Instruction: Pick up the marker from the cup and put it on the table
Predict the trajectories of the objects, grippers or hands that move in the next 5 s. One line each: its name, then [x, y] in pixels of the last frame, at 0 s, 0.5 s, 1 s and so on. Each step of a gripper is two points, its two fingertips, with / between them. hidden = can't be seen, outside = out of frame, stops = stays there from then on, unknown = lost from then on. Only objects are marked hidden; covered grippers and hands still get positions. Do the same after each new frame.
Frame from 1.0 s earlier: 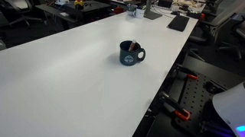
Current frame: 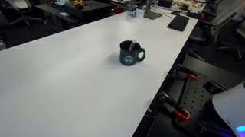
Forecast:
gripper: outside outside/[134, 2] [152, 10]/[131, 13] [146, 17]/[127, 19] [138, 25]/[129, 25] [139, 30]/[127, 30] [136, 37]/[127, 38] [133, 41]/[124, 42] [132, 44]/[125, 44] [134, 45]/[126, 45] [132, 46]/[129, 46]

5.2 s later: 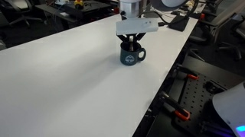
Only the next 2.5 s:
red and white marker: [131, 47] [127, 37] [124, 28] [111, 22] [112, 32] [114, 44]
gripper: [132, 46]/[129, 46] [131, 44]/[128, 44] [125, 23]/[121, 23] [113, 17]/[109, 16] [115, 30]/[112, 29] [117, 43]/[114, 42]

